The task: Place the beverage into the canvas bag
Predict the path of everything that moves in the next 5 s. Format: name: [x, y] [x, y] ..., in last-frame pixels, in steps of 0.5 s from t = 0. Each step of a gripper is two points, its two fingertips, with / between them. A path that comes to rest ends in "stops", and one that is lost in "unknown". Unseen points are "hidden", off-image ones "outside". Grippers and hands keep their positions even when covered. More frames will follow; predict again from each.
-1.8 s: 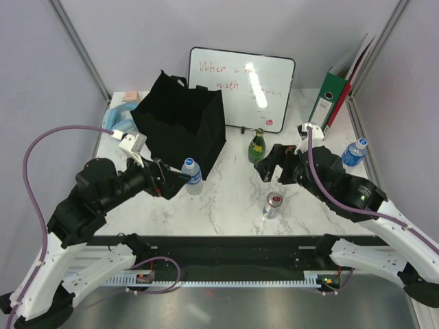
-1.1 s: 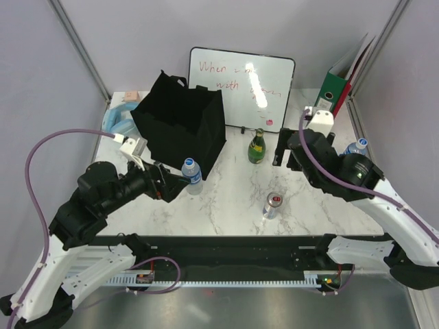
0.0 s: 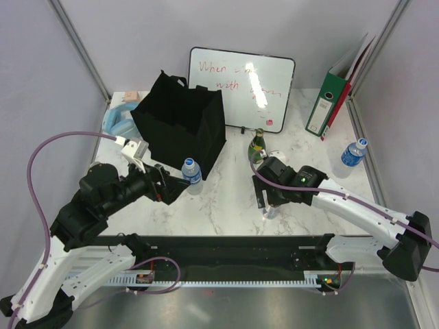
silver and blue drink can: [272, 206] [272, 206] [254, 170] [236, 134] [216, 100] [189, 100] hidden hidden hidden hidden hidden
robot's left gripper: [171, 172]/[190, 180] [171, 173]/[190, 181] [172, 173]/[191, 181] [155, 156]/[178, 156] [136, 132]/[162, 124] [138, 131]/[161, 123] [146, 123]/[167, 115] [155, 125]/[170, 120] [167, 127]/[167, 127] [167, 130]/[167, 130] [168, 131]/[168, 131]
robot's right gripper: [261, 203]/[283, 198] [264, 205]/[284, 200] [265, 204]/[283, 199] [264, 192]/[280, 188] [220, 98]/[237, 92] [182, 95]/[198, 88] [178, 104]/[192, 96] [184, 114]/[198, 107] [179, 115]/[192, 108] [174, 110]/[188, 104] [181, 125]/[195, 120]

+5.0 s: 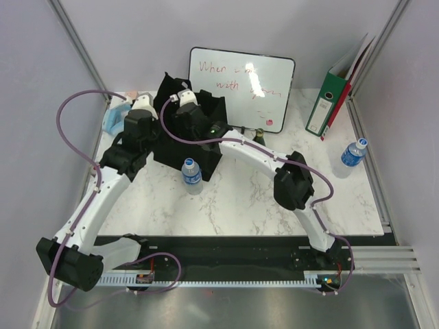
robot's right gripper: [184, 129]/[197, 123] [186, 133]/[198, 127] [186, 135]/[198, 130] [186, 135]/[198, 130] [184, 124]/[202, 118] [181, 107]/[201, 100] [191, 114]/[210, 106] [184, 170]/[199, 160] [182, 175]/[198, 166] [179, 168]/[195, 161] [188, 164]/[192, 162]

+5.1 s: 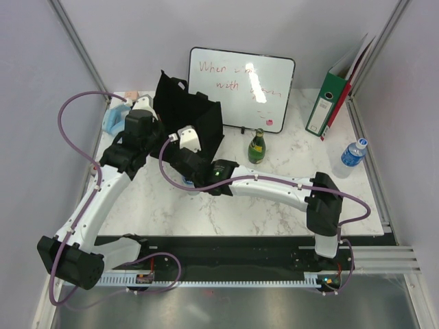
water bottle with blue label: [192, 177] [194, 172] [185, 142] [181, 118] [178, 110] [175, 110] [172, 110] [170, 110] [169, 111] [168, 111] [170, 117]
robot's right gripper: [187, 165]/[193, 162] [190, 164]/[198, 160] [185, 125]/[194, 120] [181, 100]/[190, 95] [171, 86]/[180, 82] [167, 81]/[175, 77] [162, 82]/[170, 78] [163, 89]/[170, 85] [161, 96]/[168, 92] [161, 97]/[167, 93] [166, 107]/[173, 103]

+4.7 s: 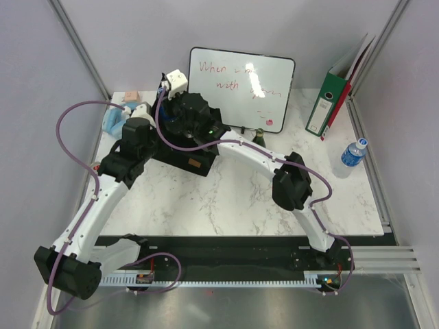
water bottle with blue label: [168, 112] [173, 122] [176, 129] stops
robot's right gripper: [161, 95]/[168, 91] [168, 116]/[174, 112] [171, 120]/[177, 116] [166, 112]/[177, 107] [168, 96]/[181, 89] [217, 81]/[240, 77] [260, 112]/[280, 110] [251, 133]/[266, 129] [255, 141]/[269, 137] [252, 134]/[266, 131] [255, 134]/[263, 133]

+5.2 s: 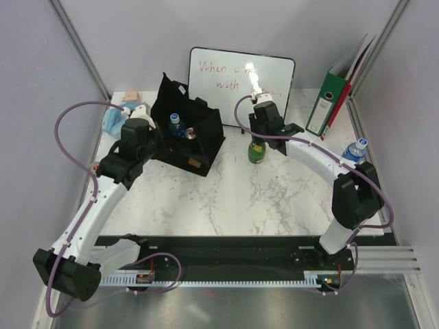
green glass bottle: [257, 147] [259, 149] [251, 127] [236, 98] [213, 103] [195, 109] [189, 110] [183, 108] [178, 109] [182, 115] [187, 117]
robot's right gripper: [255, 134]/[263, 133] [257, 137]/[264, 135] [252, 120]/[260, 117] [238, 79]/[246, 76] [210, 76]/[218, 73] [184, 80]/[192, 76] [177, 74]/[186, 69] [166, 82]/[173, 78] [160, 80]/[168, 76] [164, 91]/[171, 87] [174, 98]/[180, 93]

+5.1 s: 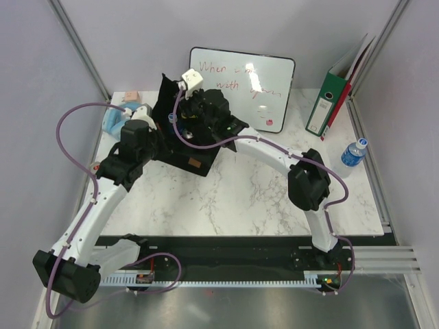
robot's right gripper: [176, 96]/[183, 91] [171, 81]/[177, 76] [169, 88]/[176, 83] [168, 87]/[175, 82] [166, 91]/[172, 86] [170, 101]/[176, 97] [174, 108]/[180, 103] [175, 111]/[181, 106] [172, 110]/[179, 103] [170, 111]/[179, 103] [179, 82]/[192, 75]

